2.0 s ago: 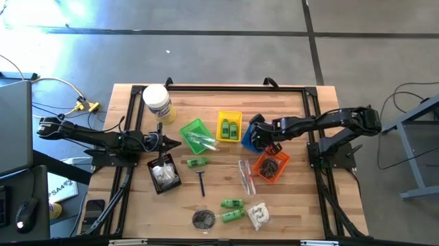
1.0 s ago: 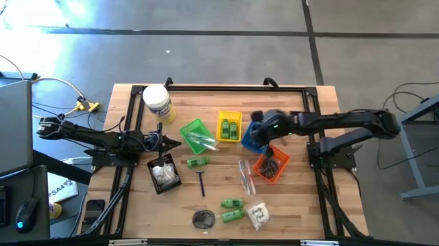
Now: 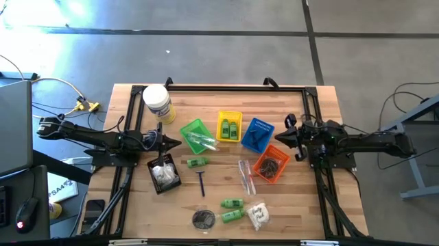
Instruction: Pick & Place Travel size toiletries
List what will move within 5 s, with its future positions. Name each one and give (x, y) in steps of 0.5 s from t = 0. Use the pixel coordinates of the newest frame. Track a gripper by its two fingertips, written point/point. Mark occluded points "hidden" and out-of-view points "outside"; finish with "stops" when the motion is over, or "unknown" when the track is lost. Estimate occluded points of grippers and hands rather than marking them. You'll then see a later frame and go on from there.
robot's left gripper: (182, 143)/(182, 143) (182, 143)/(182, 143) (182, 143)/(182, 143) (182, 143)/(182, 143) (182, 142)/(182, 142) (182, 142)/(182, 142) (182, 144)/(182, 144) (183, 154)/(183, 154) (193, 187)/(192, 188) (197, 206)/(190, 216) (196, 209)/(188, 218)
robot's right gripper: (275, 136)/(275, 136) (270, 139)/(270, 139) (269, 140)/(269, 140) (267, 140)/(267, 140) (264, 153)/(264, 153) (259, 164)/(259, 164) (259, 169)/(259, 169) stops

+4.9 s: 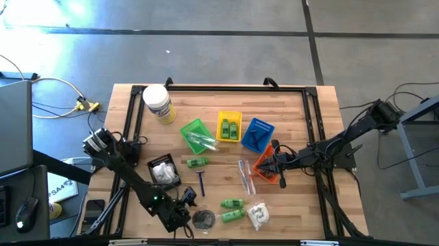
clear bag with dark round item: (204, 219) (204, 219) (205, 219) (207, 219) (211, 215) (204, 216) (210, 198) (214, 178) (215, 171) stops
robot's left gripper: (196, 207)/(189, 215) (195, 215)/(188, 223) (200, 211)/(193, 218) (202, 210)/(196, 215) (202, 210)/(202, 210) (201, 210)/(201, 210) (206, 195)/(206, 195) (208, 173)/(208, 173) (209, 161)/(209, 161) (209, 158)/(209, 158) (204, 153)/(204, 154)
robot's right gripper: (257, 167)/(256, 167) (256, 167)/(256, 167) (256, 167)/(256, 167) (256, 167)/(256, 167) (256, 167)/(256, 167) (256, 167)/(256, 167) (254, 162)/(254, 162) (243, 163)/(240, 157) (228, 165)/(222, 160) (224, 169)/(222, 167) (225, 172)/(224, 170)

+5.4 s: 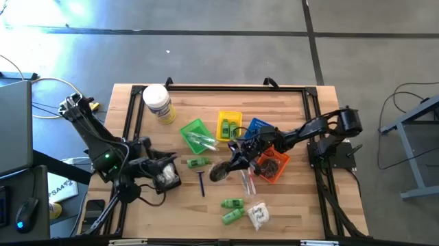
clear bag with dark round item: (219, 172) (227, 166) (235, 160) (244, 153) (257, 146) (269, 154) (273, 163) stops
robot's left gripper: (177, 152)/(178, 155) (168, 152)/(168, 152) (181, 166)/(181, 166) (172, 145)/(172, 145) (176, 146)/(176, 146) stops
robot's right gripper: (227, 170)/(226, 169) (238, 151)/(238, 150) (243, 152)/(243, 151) (251, 155)/(251, 153) (264, 142)/(264, 141) (279, 159)/(279, 158) (278, 163)/(278, 162) (277, 164)/(277, 163) (278, 160)/(278, 152) (277, 157)/(278, 149) (271, 158)/(270, 153)

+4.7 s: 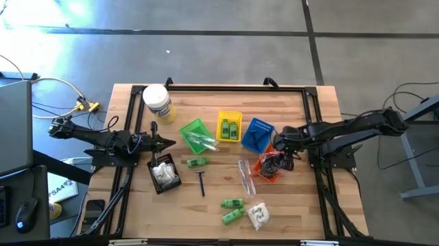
robot's right gripper: (277, 157)/(277, 150) (273, 160)/(272, 157) (269, 165)/(269, 165) (271, 165)/(271, 165) (266, 164)/(266, 164) (283, 148)/(283, 147) (282, 140)/(282, 140) (279, 138)/(279, 137) (277, 137)/(277, 136) (277, 139)/(277, 139) (276, 141)/(276, 141)

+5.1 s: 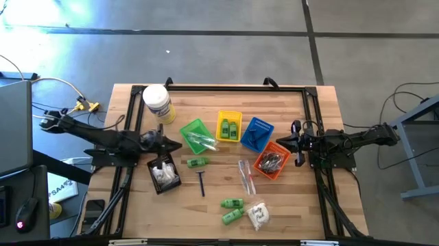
small green bottle: (233, 204) (233, 204) (233, 204) hidden hidden hidden hidden hidden hidden (222, 131) (226, 127)
robot's left gripper: (182, 145)/(182, 146) (208, 168)/(207, 175) (231, 191)/(230, 198) (235, 199)/(233, 209) (233, 196)/(231, 208) (230, 195)/(228, 206) (233, 194)/(229, 204) (231, 188)/(228, 194) (227, 156)/(226, 164) (212, 124)/(212, 131) (221, 115)/(218, 121)

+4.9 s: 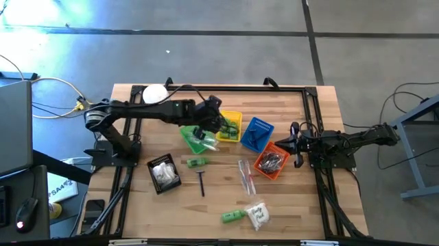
robot's left gripper: (219, 115)/(216, 121) (231, 116)/(226, 118) (230, 120)/(225, 122) (232, 121)/(223, 125) (228, 111)/(221, 116) (192, 132)/(192, 133) (187, 146)/(186, 147) (188, 144)/(188, 144) (187, 145)/(187, 145) (187, 149)/(187, 150) (187, 150)/(187, 150)
robot's right gripper: (275, 143)/(275, 143) (274, 143)/(274, 143) (274, 143)/(274, 143) (274, 143)/(274, 143) (274, 144)/(274, 143) (274, 144)/(274, 144) (274, 144)/(274, 144) (274, 140)/(274, 140) (272, 141)/(272, 141) (267, 144)/(267, 144) (246, 157)/(246, 157)

